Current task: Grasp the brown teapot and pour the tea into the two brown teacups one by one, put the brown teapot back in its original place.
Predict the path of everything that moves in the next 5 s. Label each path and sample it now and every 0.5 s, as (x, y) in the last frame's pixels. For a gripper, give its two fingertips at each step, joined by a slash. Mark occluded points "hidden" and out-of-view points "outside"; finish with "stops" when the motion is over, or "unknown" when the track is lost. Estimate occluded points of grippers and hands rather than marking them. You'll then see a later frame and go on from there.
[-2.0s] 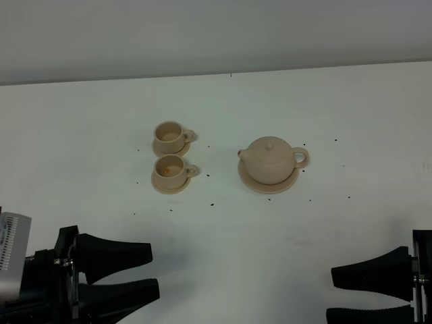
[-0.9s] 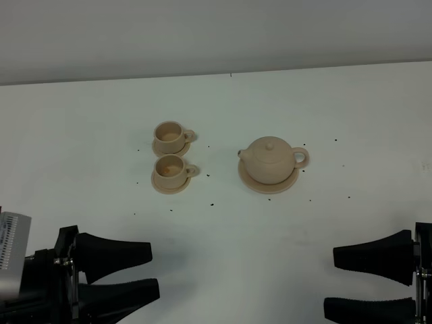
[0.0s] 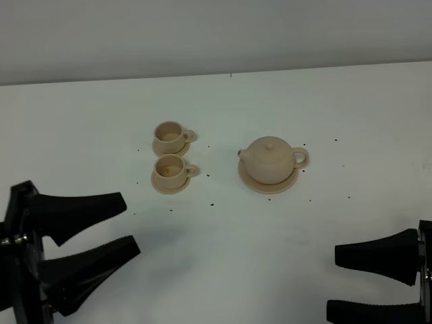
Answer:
left gripper: (124, 202)/(136, 245) (5, 214)/(38, 246) outside outside outside outside outside outside outside outside outside
right gripper: (335, 255)/(327, 310) (350, 242)/(336, 298) (359, 230)/(340, 280) (359, 229)/(340, 278) (364, 221)/(342, 267) (370, 205)/(349, 244) (376, 195)/(399, 243) (379, 174)/(408, 208) (364, 137)/(395, 170) (346, 107)/(381, 145) (350, 139)/(399, 160)

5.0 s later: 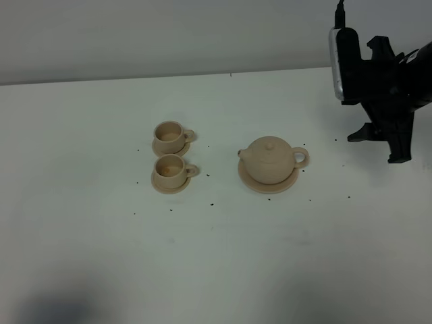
right gripper: (349, 138)/(399, 161) (357, 148)/(402, 156) (339, 142)/(369, 151) (333, 146)/(358, 156) (319, 152)/(344, 162) (312, 160)/(337, 169) (310, 163)/(332, 173) (308, 164)/(329, 176) (306, 166)/(325, 178) (304, 164)/(323, 177) (303, 167)/(321, 180)

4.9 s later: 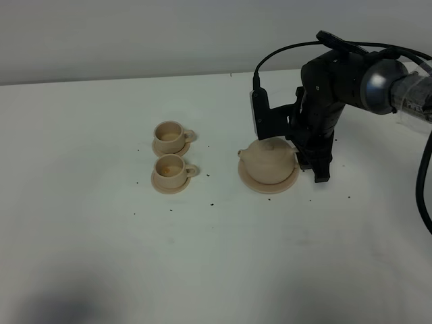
right gripper: (304, 167)/(322, 180) (300, 167)/(318, 181) (300, 167)/(317, 181) (301, 167)/(319, 181) (300, 164)/(319, 179) (299, 164)/(317, 179) (297, 165)/(316, 180) (295, 165)/(314, 182) (297, 165)/(315, 182) stops

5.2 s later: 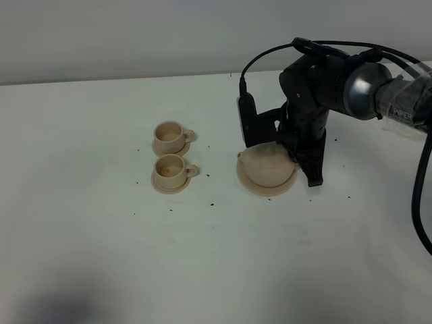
brown teapot: (270, 163) (269, 165) (264, 167) (264, 165) (266, 159) (267, 143) (260, 135) (247, 132) (229, 128) (219, 124) (221, 120)
right gripper: (301, 167)/(315, 184) (299, 167)/(312, 185) (295, 167)/(306, 184) (294, 165)/(305, 181) (296, 161)/(307, 176) (292, 147)/(300, 162) (283, 142)/(287, 156) (270, 140)/(272, 155) (252, 136)/(253, 150) (242, 132)/(242, 146) (244, 131)/(245, 145)

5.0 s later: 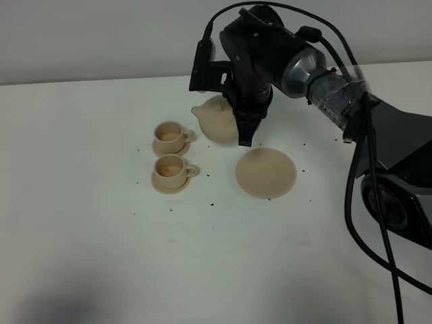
brown teapot: (221, 119) (215, 115) (210, 110) (205, 109) (201, 110) (202, 107) (202, 105) (200, 104) stops
right gripper: (244, 131)/(245, 144) (239, 129)/(242, 142) (235, 127)/(239, 141) (232, 126)/(237, 140) (228, 128)/(233, 142) (228, 125)/(234, 138) (227, 117)/(233, 129) (226, 110)/(232, 121) (225, 102)/(232, 113) (223, 92)/(230, 102) (223, 90)/(230, 100)

